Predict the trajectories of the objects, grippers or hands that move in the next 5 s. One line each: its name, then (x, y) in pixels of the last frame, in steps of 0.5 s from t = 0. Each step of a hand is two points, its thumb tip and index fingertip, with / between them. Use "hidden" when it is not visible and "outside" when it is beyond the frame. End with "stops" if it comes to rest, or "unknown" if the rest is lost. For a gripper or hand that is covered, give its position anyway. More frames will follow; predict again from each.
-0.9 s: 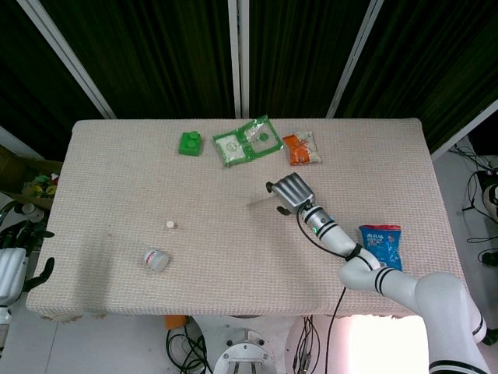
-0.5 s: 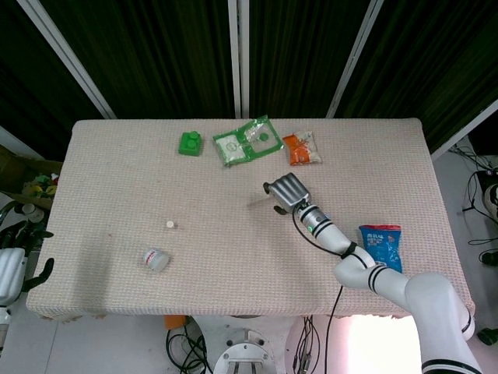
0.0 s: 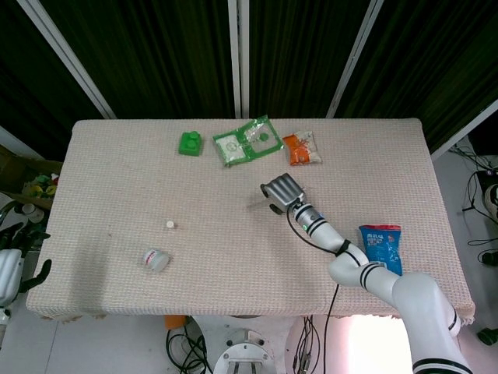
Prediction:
clear test tube: (276, 197) (278, 197) (294, 189) (333, 180) (342, 182) (339, 185) (340, 186) (341, 187) (331, 195) (279, 192) (244, 200)
small white stopper: (170, 224) (170, 224) (170, 224) (170, 224) (170, 224) (170, 224) (170, 224) (170, 223) (167, 206) (181, 185) (198, 183)
left hand: (49, 261)/(50, 236) (49, 261)/(50, 236) (78, 245)/(82, 221) (135, 226)/(144, 206) (168, 228)/(176, 214) (170, 229)/(174, 218) (170, 229)/(174, 219) (169, 228)/(173, 218) (165, 211)/(169, 202) (180, 191)/(184, 181) (196, 189)/(203, 179)
right hand: (272, 206)/(266, 196) (271, 205)/(267, 196) (282, 193)/(280, 184) (317, 183)/(317, 171) (327, 185)/(328, 174) (324, 188)/(324, 178) (325, 189)/(325, 179) (325, 191)/(325, 181) (314, 196)/(314, 185) (263, 193)/(264, 180) (230, 202)/(229, 189)

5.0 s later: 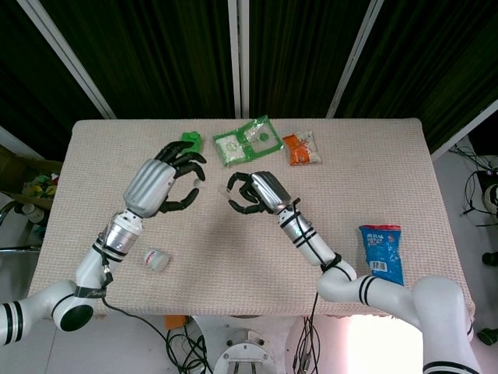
clear test tube: (244, 200) (240, 201) (238, 202) (238, 202) (239, 202) (240, 202) (243, 200) (254, 196) (261, 194) (263, 198) (265, 204)
small white stopper: (198, 183) (207, 189) (212, 193) (212, 193) (214, 194) (217, 195) (217, 194) (225, 199) (231, 201) (231, 205) (235, 214)
left hand: (196, 189)/(203, 179) (205, 195)/(213, 185) (210, 199)/(218, 189) (210, 199)/(218, 188) (212, 200)/(218, 189) (216, 200)/(221, 190) (216, 200)/(222, 189) (195, 192)/(205, 176) (177, 188)/(189, 168) (168, 189)/(179, 170) (161, 189)/(172, 169)
right hand: (230, 202)/(229, 189) (228, 204)/(226, 191) (226, 205)/(224, 192) (226, 204)/(225, 192) (226, 204)/(224, 192) (226, 203)/(225, 192) (228, 201)/(226, 190) (244, 200)/(241, 190) (255, 200)/(251, 191) (257, 204)/(254, 195) (262, 210)/(259, 197)

